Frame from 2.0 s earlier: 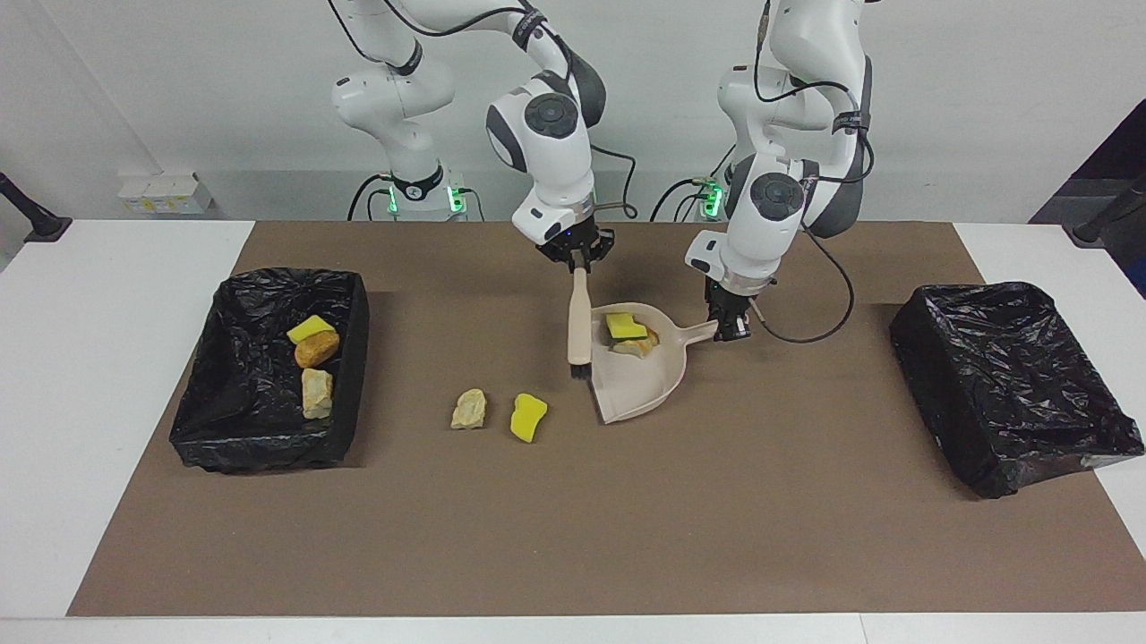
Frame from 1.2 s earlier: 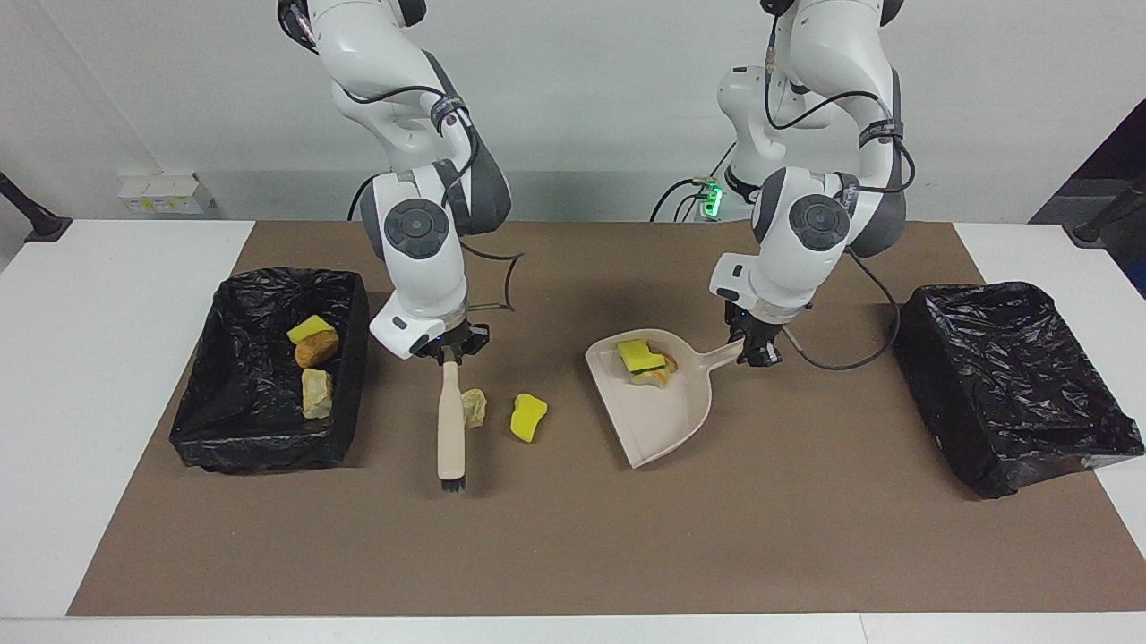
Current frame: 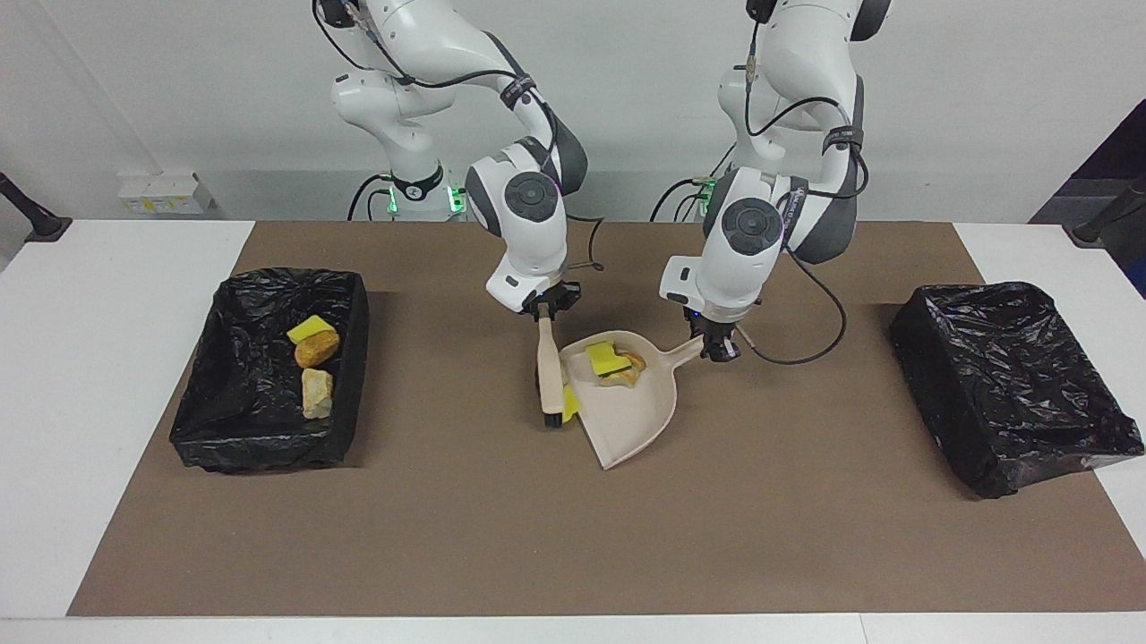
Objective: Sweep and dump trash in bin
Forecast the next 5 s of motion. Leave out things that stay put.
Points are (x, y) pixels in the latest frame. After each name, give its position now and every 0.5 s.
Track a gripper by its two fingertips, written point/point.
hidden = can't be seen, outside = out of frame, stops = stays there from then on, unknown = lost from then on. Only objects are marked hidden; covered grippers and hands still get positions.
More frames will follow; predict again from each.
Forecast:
beige hand brush: (548, 367) (595, 335) (582, 336) (514, 394) (568, 377) (586, 367) (568, 330) (570, 291) (614, 249) (628, 256) (622, 258)
beige dustpan: (625, 395) (620, 404) (640, 409) (632, 407) (625, 405) (628, 404) (658, 404) (713, 392) (800, 363) (897, 344) (991, 326)
yellow sponge piece: (566, 404) (559, 413) (553, 413) (553, 413) (600, 409) (619, 412) (637, 413) (686, 401) (773, 372) (875, 358) (970, 337)
tan bread piece: hidden (573, 365) (602, 370) (587, 367) (601, 360) (605, 364) (625, 373) (676, 364) (760, 333) (855, 319) (945, 303)
yellow and green sponge: (607, 360) (623, 368) (640, 370) (631, 366) (640, 368) (644, 372) (669, 375) (721, 364) (807, 335) (902, 314) (993, 294)
golden pastry piece: (621, 374) (620, 386) (639, 390) (629, 387) (630, 388) (637, 392) (664, 396) (717, 386) (803, 358) (900, 337) (995, 318)
robot's left gripper: (696, 341)/(706, 355) (694, 354)/(702, 369) (719, 365)/(727, 380) (711, 359)/(719, 374) (698, 355)/(707, 370) (706, 362)/(714, 377) (733, 371)/(740, 387) (794, 368)/(800, 384) (883, 338)/(891, 356) (981, 308)/(992, 325) (1080, 276)/(1094, 291)
robot's right gripper: (537, 319)/(550, 318) (577, 293)/(590, 290) (568, 292)/(581, 289) (490, 351)/(504, 350) (554, 330)/(567, 327) (564, 323)/(578, 320) (546, 287)/(560, 284) (551, 242)/(565, 241) (602, 209)/(615, 208) (617, 223)/(628, 222) (612, 228)/(623, 227)

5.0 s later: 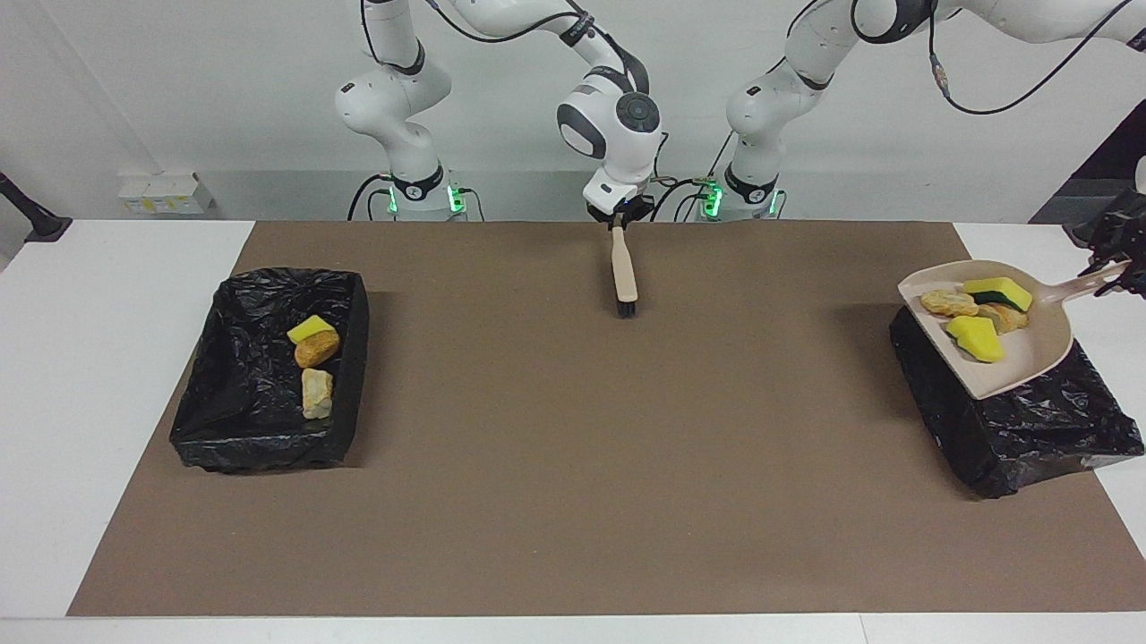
beige dustpan: (996, 326) (1062, 332) (1095, 332) (1123, 323) (1056, 330) (918, 348) (778, 379) (680, 421) (659, 440) (654, 431) (654, 431)
yellow sponge piece: (974, 336) (1024, 355) (1018, 382) (1037, 394) stops
tan bread piece: (949, 302) (985, 323) (958, 349) stops
yellow and green sponge: (997, 293) (1029, 308) (990, 325) (958, 310) stops
golden pastry piece: (999, 317) (1044, 328) (1012, 346) (987, 349) stops
robot's left gripper: (1085, 276)/(1099, 291) outside outside outside outside (1041, 302)/(1050, 320) (871, 321)/(882, 337) (735, 336)/(751, 346) (654, 357)/(672, 358) (634, 350)/(674, 351) (711, 358)/(767, 358)
robot's right gripper: (612, 228)/(623, 227) (604, 235)/(632, 234) (585, 282)/(631, 282) (456, 351)/(507, 355) (349, 315)/(411, 320) (327, 203)/(393, 208) (332, 202)/(398, 203) (323, 207)/(390, 208) (297, 208)/(364, 211) (285, 208)/(351, 213) (285, 208)/(351, 213)

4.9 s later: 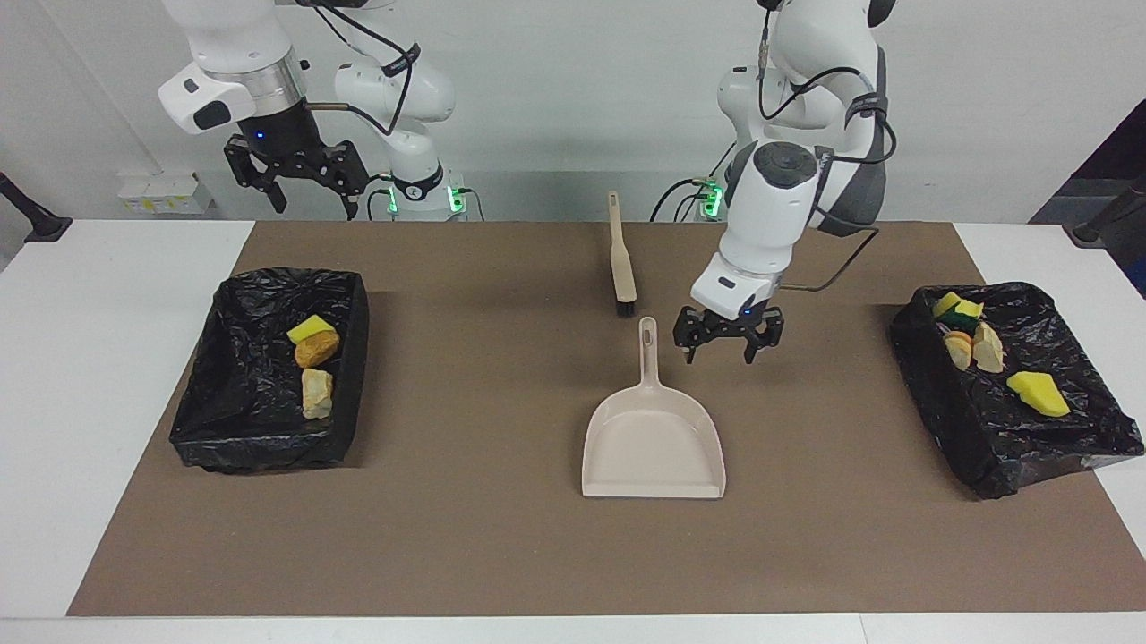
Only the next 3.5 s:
robot's left gripper: (689, 360)/(743, 360) (788, 344)/(847, 342) (893, 277)/(955, 275) (914, 219)/(976, 216) (892, 213)/(954, 212) stops

